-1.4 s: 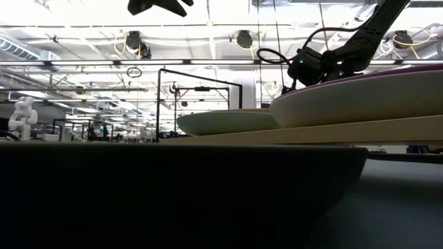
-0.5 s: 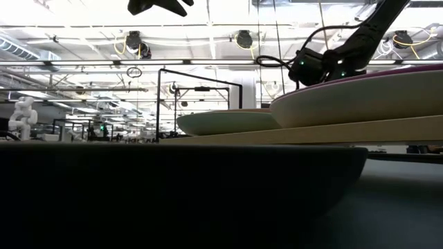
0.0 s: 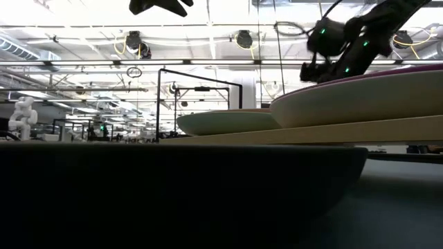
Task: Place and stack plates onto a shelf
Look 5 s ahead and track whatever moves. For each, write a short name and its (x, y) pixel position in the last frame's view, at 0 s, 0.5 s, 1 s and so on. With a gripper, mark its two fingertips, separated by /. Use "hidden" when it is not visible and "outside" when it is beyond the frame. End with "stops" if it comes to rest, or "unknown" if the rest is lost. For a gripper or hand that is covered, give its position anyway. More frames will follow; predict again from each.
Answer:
purple plate: hidden hidden hidden (290, 46) (271, 34) (249, 56) (239, 76) (233, 95) (232, 107) (232, 111) (232, 111)
robot's left gripper: (186, 14)/(191, 4) (185, 15)/(190, 5) (175, 11)/outside (148, 0)/outside outside outside outside outside outside outside outside
robot's right gripper: (308, 127)/(308, 127) (312, 88)/(312, 88) (299, 42)/(299, 42) (287, 11)/(287, 11) outside (250, 22)/(250, 22) (240, 68)/(240, 68) (237, 84)/(237, 84) (240, 84)/(239, 85) (242, 45)/(241, 52) outside

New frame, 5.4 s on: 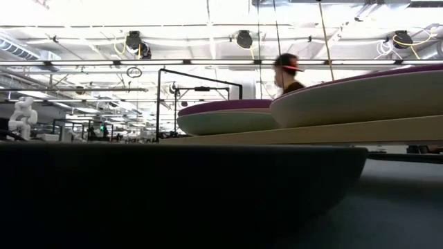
black plate: (166, 194) (166, 194) (167, 194) (152, 116) (148, 20) (197, 0) (253, 0) (316, 8) (361, 31) (369, 42) (377, 60)
robot's left gripper: outside (54, 87)/outside (4, 162)/outside outside outside outside outside (259, 7)/(258, 8) (288, 49)/(285, 51) (290, 50)/(286, 53) (283, 58)/(279, 60)

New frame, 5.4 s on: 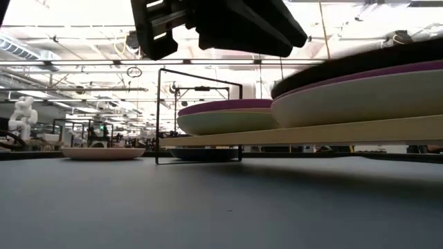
robot's left gripper: (298, 39)/(285, 48) outside outside outside (157, 27)/(165, 20) (143, 55)/(151, 52) (118, 83)/(128, 81) (102, 120)/(119, 117) (108, 137)/(118, 136) (100, 156)/(108, 157) (107, 160)/(108, 161)
robot's right gripper: outside outside outside outside (284, 5)/(291, 14) (283, 25)/(289, 32) (285, 34)/(290, 40) (285, 46)/(289, 52) (273, 44)/(276, 52) outside outside

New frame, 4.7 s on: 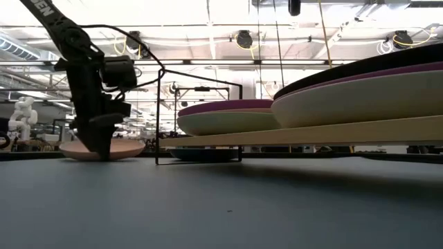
pink plate: (102, 149) (100, 151) (124, 98) (149, 45) (176, 12) (192, 0) (194, 0) (196, 0) (218, 0) (269, 11) (309, 12)
robot's left gripper: (100, 159)/(107, 161) (114, 150)/(114, 150) (137, 96)/(137, 96) (146, 23)/(146, 23) outside outside outside outside outside outside outside

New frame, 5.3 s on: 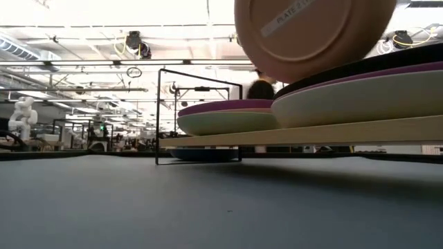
black plate: (384, 79) (384, 79) (384, 79) (384, 79) (387, 78) (390, 76) (389, 77) (389, 77) (389, 77) (381, 73) (367, 72)
pink plate: (315, 8) (323, 6) (345, 8) (367, 10) (376, 22) (386, 34) (389, 66) (389, 70) (389, 71) (381, 65) (367, 61)
white plate: (382, 99) (382, 99) (382, 99) (382, 99) (386, 100) (389, 101) (388, 101) (388, 101) (388, 101) (378, 100) (363, 100)
purple plate: (383, 90) (383, 90) (383, 90) (383, 90) (387, 90) (390, 91) (389, 91) (389, 91) (389, 91) (379, 88) (365, 87)
robot's left gripper: outside outside outside outside outside outside outside outside (149, 16)/outside (155, 35)/(157, 23) (157, 45)/(159, 41)
robot's right gripper: outside outside outside outside outside outside outside/(310, 2) outside/(313, 8) (354, 94)/(356, 94) (335, 106)/(336, 106) (310, 73)/(310, 73)

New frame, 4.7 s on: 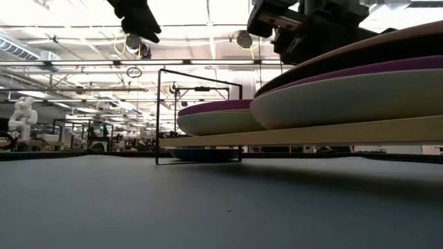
black plate: (375, 71) (364, 73) stops
pink plate: (375, 61) (364, 62) stops
dark blue plate: (205, 154) (205, 154) (205, 154) (205, 154) (205, 154) (205, 151) (203, 130) (199, 80) (191, 37) (183, 2) (188, 0)
white plate: (371, 99) (361, 101) stops
purple plate: (373, 86) (363, 87) stops
robot's left gripper: (158, 41)/(159, 31) (164, 58)/(166, 56) (164, 118)/(173, 114) (167, 142)/(184, 136) (166, 148)/(180, 145) (170, 155)/(174, 154) (171, 125)/(172, 125) (168, 81)/(169, 81) (160, 47)/(161, 47) (156, 17)/(157, 17) (155, 12)/(156, 11)
robot's right gripper: (331, 104)/(331, 104) (308, 47)/(308, 47) (296, 20)/(296, 20) (291, 41)/(291, 41) (291, 38)/(291, 38) (287, 37)/(287, 37) (285, 36)/(285, 36) (283, 30)/(283, 30) (279, 7)/(279, 7) (284, 1)/(284, 1) outside

